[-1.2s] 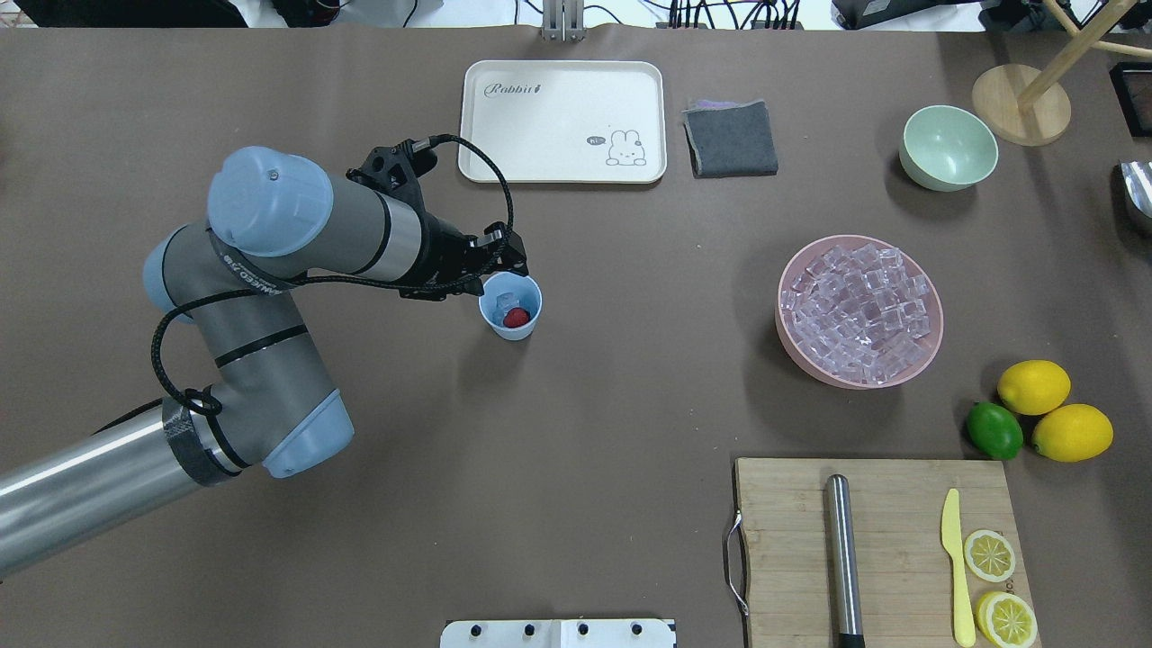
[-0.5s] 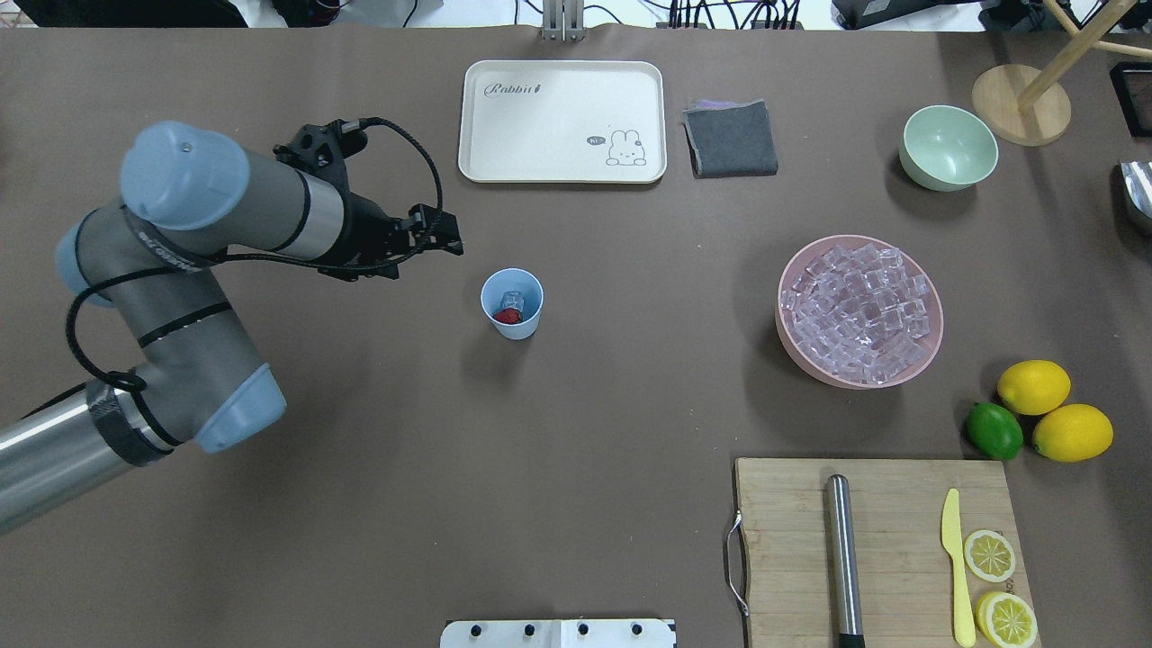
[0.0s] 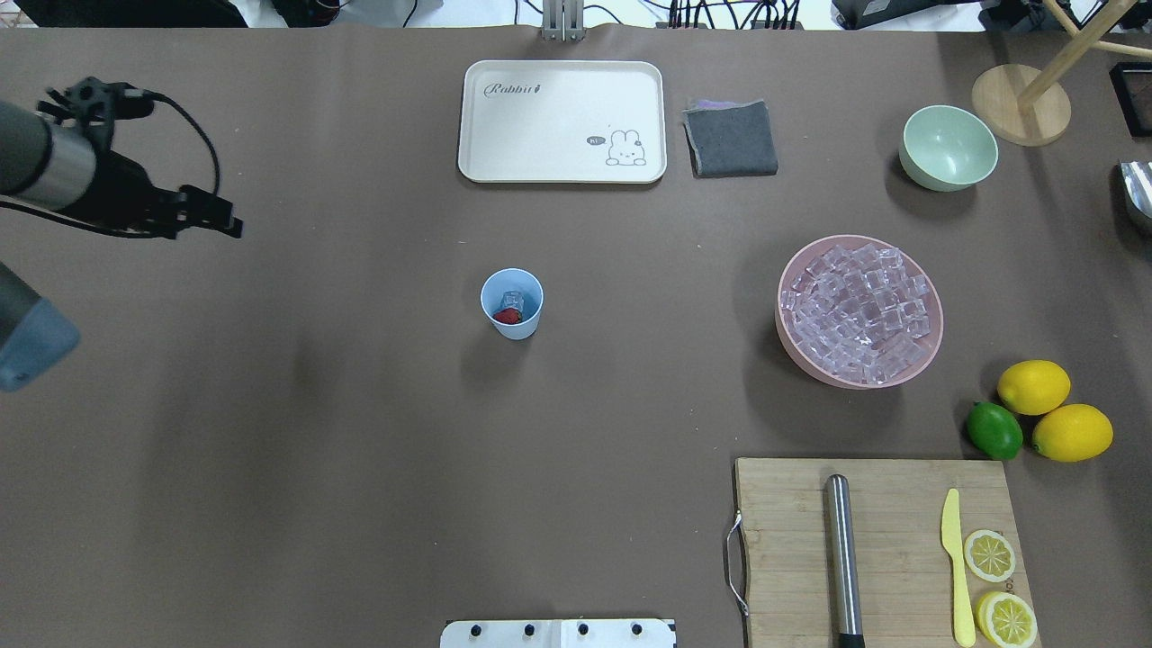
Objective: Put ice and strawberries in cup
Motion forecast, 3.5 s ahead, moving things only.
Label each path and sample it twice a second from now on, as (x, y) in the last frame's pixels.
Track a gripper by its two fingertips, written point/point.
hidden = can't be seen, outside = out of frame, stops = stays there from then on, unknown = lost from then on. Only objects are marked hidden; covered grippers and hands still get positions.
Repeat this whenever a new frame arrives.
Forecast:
robot's left gripper: (182, 231)/(242, 231) outside/(29, 203) outside outside outside outside outside outside

